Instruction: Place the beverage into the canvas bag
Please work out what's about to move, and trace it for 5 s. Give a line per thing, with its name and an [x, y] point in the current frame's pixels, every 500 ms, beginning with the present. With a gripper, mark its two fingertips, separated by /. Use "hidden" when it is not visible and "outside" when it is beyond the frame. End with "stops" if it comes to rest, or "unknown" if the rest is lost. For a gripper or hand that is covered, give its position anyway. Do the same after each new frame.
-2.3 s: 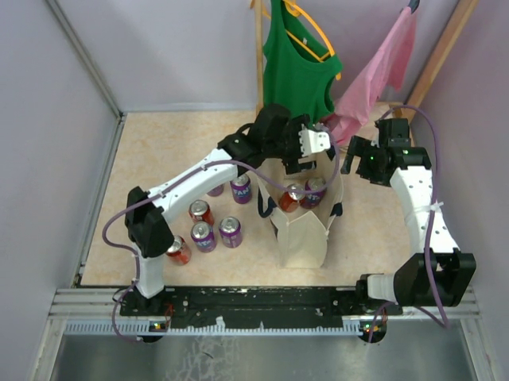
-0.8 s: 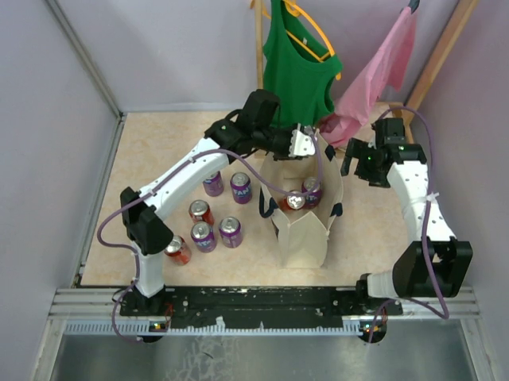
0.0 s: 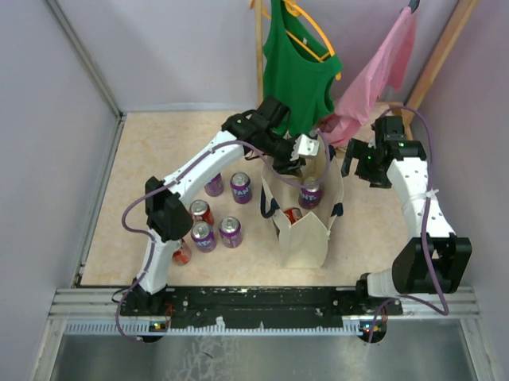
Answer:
robot's left gripper: [305, 166]/[303, 177] [302, 181]/[298, 194] [297, 185]/[306, 199] [283, 202]/[297, 213] [286, 208]/[302, 219] [288, 214]/[305, 226] [289, 210]/[302, 221] [283, 204]/[296, 217] [289, 201]/[290, 201] [293, 188]/[295, 191] [283, 204]/[296, 220]
robot's right gripper: [342, 176]/[370, 185] [342, 182]/[370, 190] [342, 194]/[370, 202] [344, 197]/[372, 205] [345, 197]/[374, 206] [346, 199]/[374, 208] [347, 198]/[375, 207] [347, 199]/[375, 208] stops

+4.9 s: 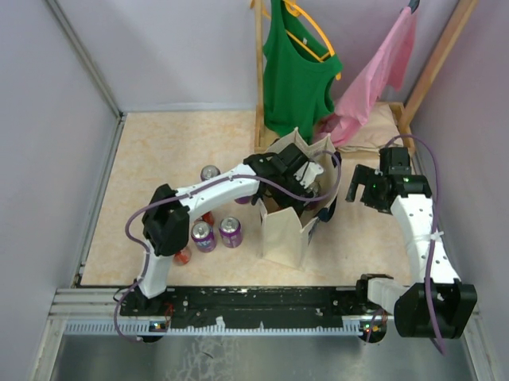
red soda can: hidden hidden hidden hidden [289, 216] [289, 216] hidden [301, 211] [301, 199] stops
robot's left gripper: [285, 200]/[298, 217] [283, 206]/[296, 222] [286, 210]/[298, 225] [291, 214]/[303, 229] [296, 216]/[307, 232] [294, 215]/[305, 231] [297, 206]/[308, 222] [297, 195]/[308, 211] [297, 176]/[309, 191] [299, 172]/[311, 187] [298, 177]/[309, 192]

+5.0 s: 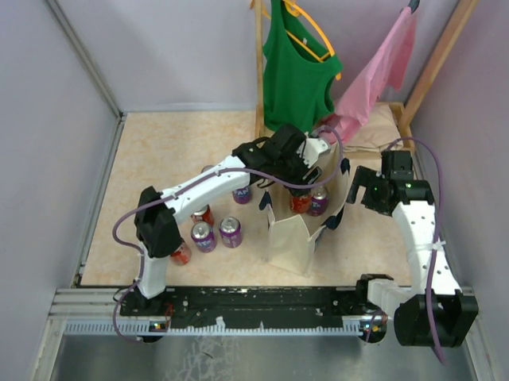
red soda can: [300, 199] [302, 190] [300, 179] [293, 164] [283, 146] [273, 127] [257, 132] [231, 141] [203, 145] [183, 155] [177, 169]
robot's left gripper: [298, 177]/[309, 192] [299, 167]/[310, 183] [296, 155]/[308, 172] [290, 141]/[303, 157] [277, 112]/[292, 127] [259, 94]/[277, 109] [244, 114]/[261, 128] [217, 127]/[235, 137] [189, 130]/[207, 137] [167, 140]/[186, 144] [161, 158]/[180, 160]
robot's right gripper: [350, 200]/[379, 210] [350, 200]/[379, 210] [349, 198]/[378, 209] [348, 196]/[376, 207] [345, 193]/[373, 204] stops

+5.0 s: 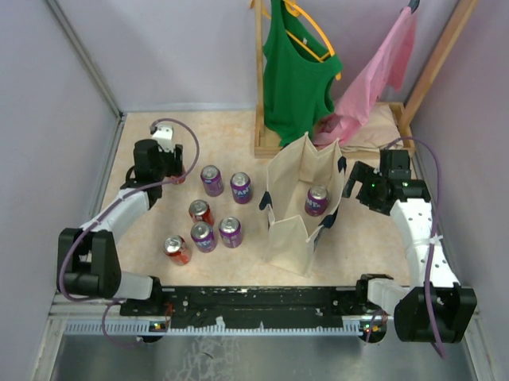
red soda can: [177, 169] [180, 177] stops
purple soda can: [212, 181] [212, 181] [212, 181] [212, 181] [212, 181] [212, 181] [212, 181] [213, 175] [222, 145] [231, 115] [270, 132]
robot's left gripper: [161, 157]/[180, 159] [164, 167]/[182, 168] [165, 172]/[186, 173] [163, 166]/[188, 168] [170, 129]/[193, 133] [207, 140]/[226, 148] [206, 162]/[225, 172] [203, 171]/[221, 181] [205, 172]/[219, 181] [213, 116]/[228, 127] [275, 112]/[283, 130]
robot's right gripper: [343, 194]/[370, 206] [343, 195]/[370, 207] [342, 196]/[369, 208] [343, 194]/[369, 206] [359, 178]/[386, 193] [369, 174]/[397, 189] [366, 182]/[394, 197] [365, 183]/[393, 198] [365, 185]/[392, 200] [364, 186]/[392, 201] [362, 190]/[390, 205]

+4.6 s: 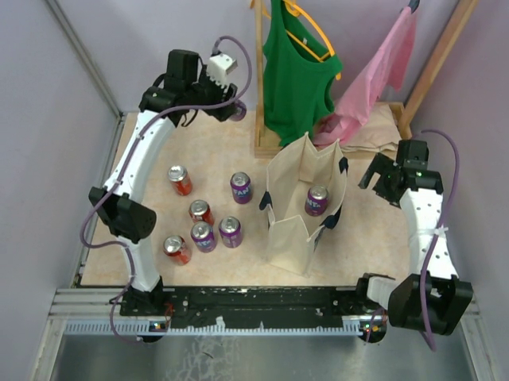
purple soda can: [233, 109] [280, 139] [300, 166] [298, 186] [296, 198] hidden hidden hidden hidden hidden hidden
robot's left gripper: [222, 99]/[237, 111] [288, 123]/[294, 144] [295, 153]/[296, 174] [298, 176]/[295, 194] [296, 185]/[293, 203] [297, 192]/[293, 210] [301, 195]/[296, 212] [301, 197]/[297, 214] [302, 199]/[297, 216] [303, 199]/[299, 216] [302, 195]/[298, 213]
robot's right gripper: [364, 186]/[391, 201] [362, 191]/[389, 206] [359, 195]/[386, 210] stops

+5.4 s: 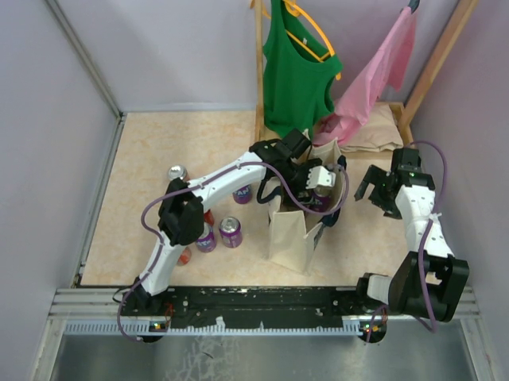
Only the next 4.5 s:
purple soda can: [241, 188] [241, 188] [241, 188] [241, 188] [241, 188] [241, 187] [250, 182] [276, 173] [302, 163] [305, 168]
robot's left gripper: [309, 183]/[304, 208] [306, 169]/[303, 196] [264, 99]/[279, 120] [226, 135]/[244, 148] [237, 165]/[251, 181] [237, 181]/[246, 191] [243, 143]/[254, 156] [295, 105]/[303, 126] [300, 148]/[300, 170] [305, 161]/[304, 180]

